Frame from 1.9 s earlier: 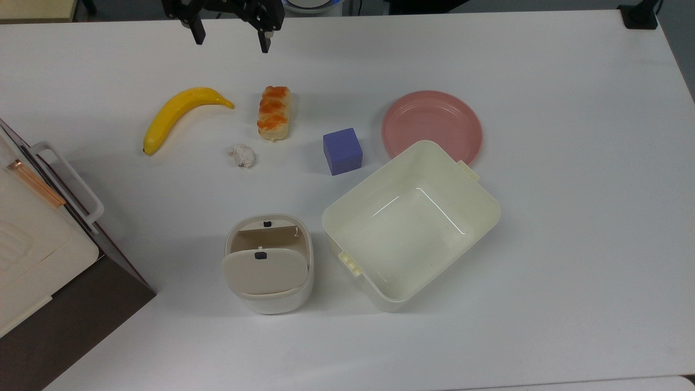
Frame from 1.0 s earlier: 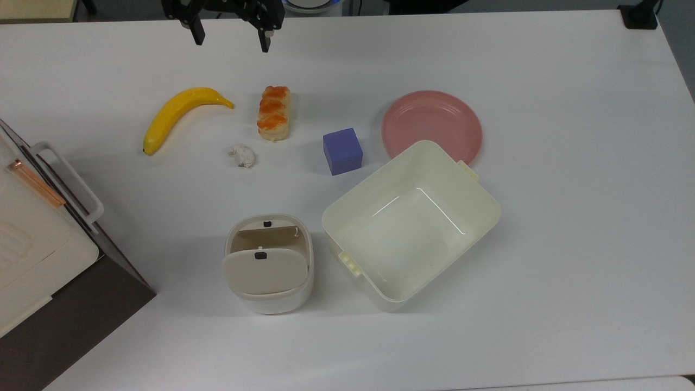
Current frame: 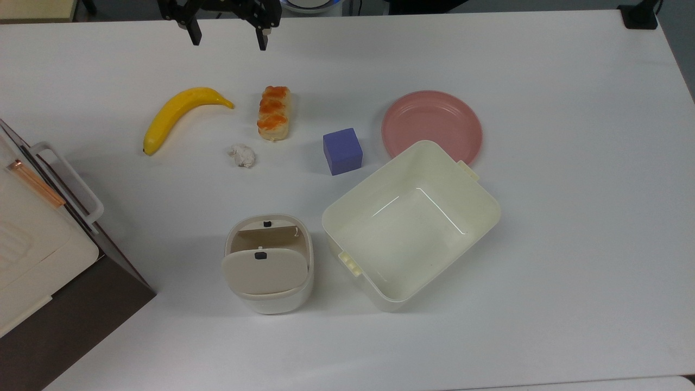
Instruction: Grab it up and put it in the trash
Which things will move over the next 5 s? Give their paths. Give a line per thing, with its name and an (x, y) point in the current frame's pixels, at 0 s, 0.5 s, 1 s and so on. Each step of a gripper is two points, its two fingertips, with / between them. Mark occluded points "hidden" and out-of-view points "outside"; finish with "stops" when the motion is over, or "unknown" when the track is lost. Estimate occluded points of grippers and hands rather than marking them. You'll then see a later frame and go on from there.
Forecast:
gripper: (201, 42)/(261, 47) (201, 43)/(261, 47) (203, 44)/(263, 48) (208, 47)/(267, 50) (214, 54)/(273, 57) (228, 109)/(282, 122) (219, 125)/(268, 138) (222, 154)/(267, 166) (221, 155)/(264, 166) (228, 153)/(267, 161) (240, 160)/(248, 161)

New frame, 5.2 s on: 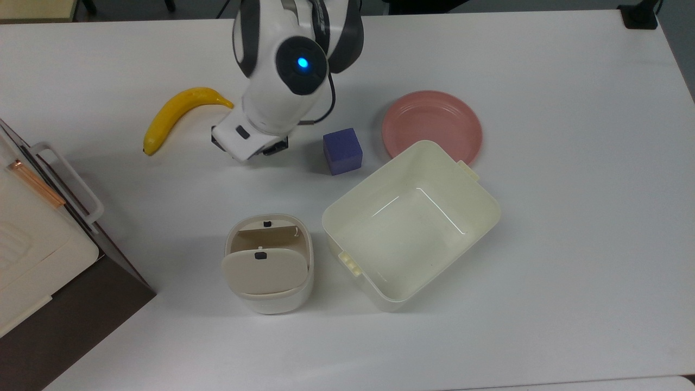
crumpled white paper ball: (241, 151) (220, 132) (222, 123) (226, 156) (244, 200) (254, 223) (266, 236) (268, 241) hidden hidden hidden
gripper: (236, 155)/(244, 156) (215, 134)/(224, 134) (222, 129)/(231, 130) (228, 160)/(238, 162) (244, 205)/(252, 209) (256, 228)/(263, 234) (266, 238)/(274, 244) (258, 230)/(281, 249) (249, 216)/(286, 233) (233, 161)/(283, 165) (182, 95)/(246, 91)

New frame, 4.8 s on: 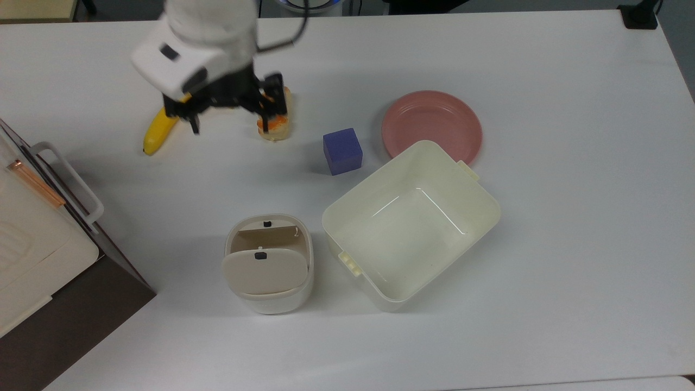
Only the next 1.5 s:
gripper: (200, 128)/(262, 127) (167, 62)/(232, 59) (182, 61)/(245, 63) (205, 35)/(267, 38)

